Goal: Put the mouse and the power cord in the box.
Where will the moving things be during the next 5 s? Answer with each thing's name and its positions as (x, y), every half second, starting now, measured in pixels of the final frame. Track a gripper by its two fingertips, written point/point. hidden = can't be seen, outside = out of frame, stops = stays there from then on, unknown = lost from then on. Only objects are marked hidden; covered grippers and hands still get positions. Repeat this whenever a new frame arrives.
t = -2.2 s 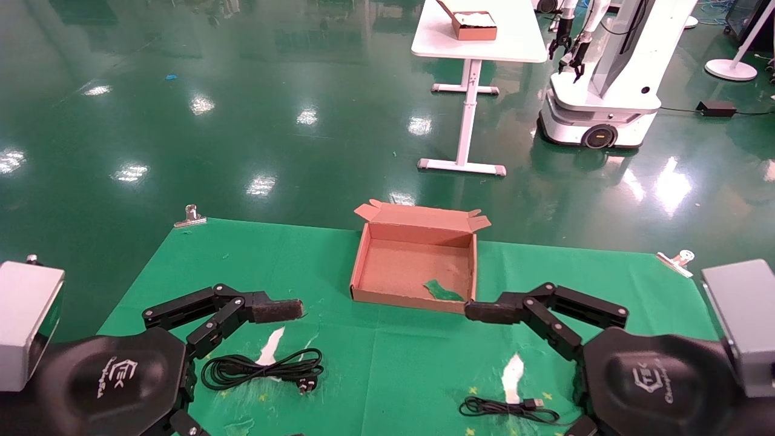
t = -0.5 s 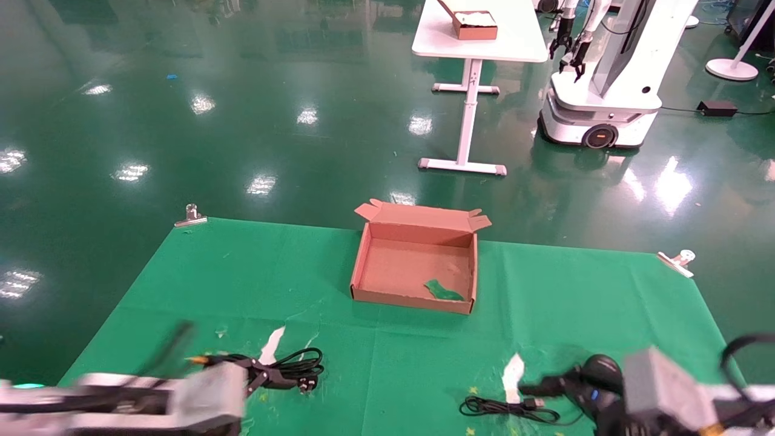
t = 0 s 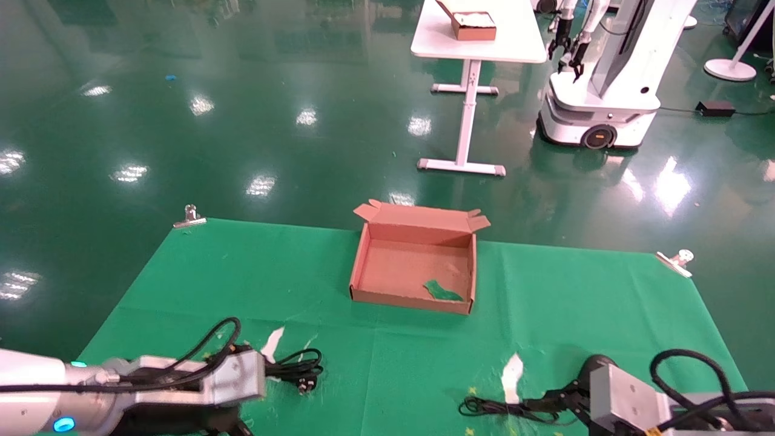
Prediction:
black coiled power cord: (263, 369) (263, 368) (263, 367) (263, 367) (263, 367) (263, 367) (263, 361) (263, 353) (263, 350) (277, 328) (330, 284)
black wired mouse: (598, 383) (598, 383) (598, 383) (598, 383) (598, 383) (598, 383) (598, 383) (598, 383) (598, 383) (600, 372) (602, 338)
robot's left gripper: (277, 427)/(276, 370) (271, 379)/(265, 334) (269, 374)/(265, 329) (269, 373)/(264, 329) (269, 373)/(264, 329) (269, 373)/(264, 329) (270, 370)/(266, 332) (270, 362)/(268, 340) (270, 355)/(269, 347) (277, 341)/(276, 334) (357, 282)/(355, 275)
robot's right gripper: outside/(532, 404) outside/(536, 399) outside/(550, 412) outside/(553, 400) (519, 419)/(520, 369) (515, 409)/(515, 362) (513, 406)/(514, 366) (511, 396)/(512, 376) (511, 388)/(511, 382) (517, 349)/(517, 345) (534, 256)/(534, 252)

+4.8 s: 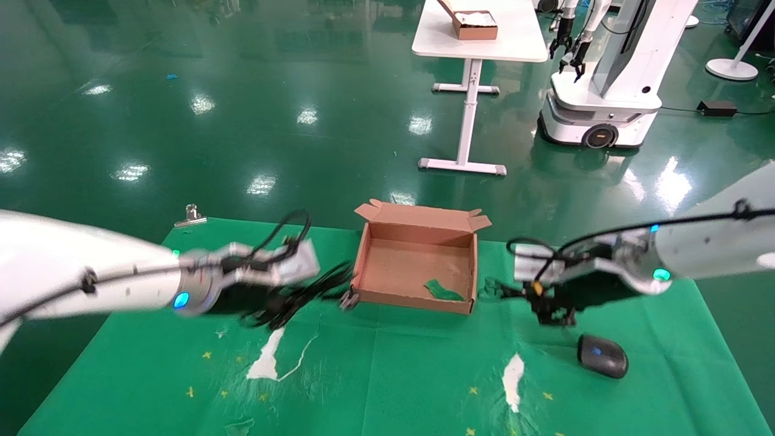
black coiled power cord: (299, 296) (376, 266) (436, 242) (418, 278) stops
black wired mouse: (602, 355) (603, 312) (595, 281) (536, 277) (532, 287) (476, 273) (417, 265) (407, 277) stops
robot's left gripper: (316, 304)/(315, 297) (402, 259)/(401, 253) (427, 243)/(426, 237) (417, 239)/(416, 228) (335, 213)/(323, 189) (274, 210)/(251, 175) stops
robot's right gripper: (527, 290)/(527, 286) (549, 215)/(550, 211) (567, 198)/(567, 194) (557, 205)/(558, 200) (519, 210)/(519, 206) (454, 199)/(454, 196) (405, 200)/(405, 196) (427, 234)/(427, 231) (434, 238)/(434, 232) (431, 248)/(431, 229) (414, 290)/(422, 253)

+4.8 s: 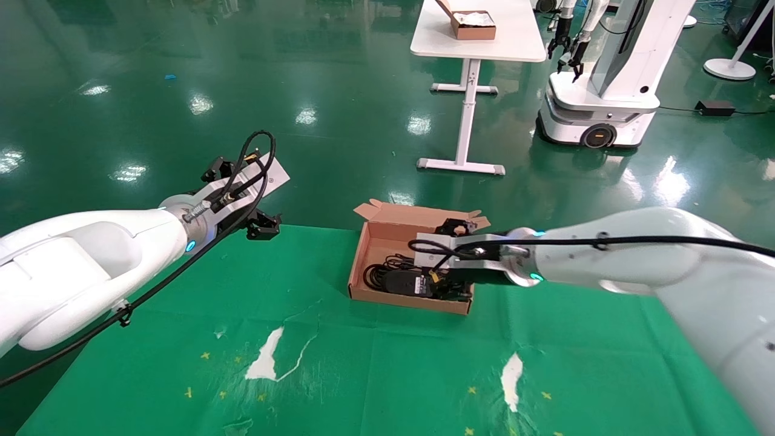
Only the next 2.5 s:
robot's left gripper: (274, 212)/(248, 174) (272, 221)/(246, 183) (270, 294)/(243, 260) (298, 363)/(274, 326) (328, 398)/(310, 347) (308, 423)/(303, 329)
robot's right gripper: (422, 273)/(426, 243) (406, 306)/(421, 262) (409, 319)/(430, 268) (439, 356)/(456, 282) (472, 417)/(479, 312) (473, 418)/(479, 313)

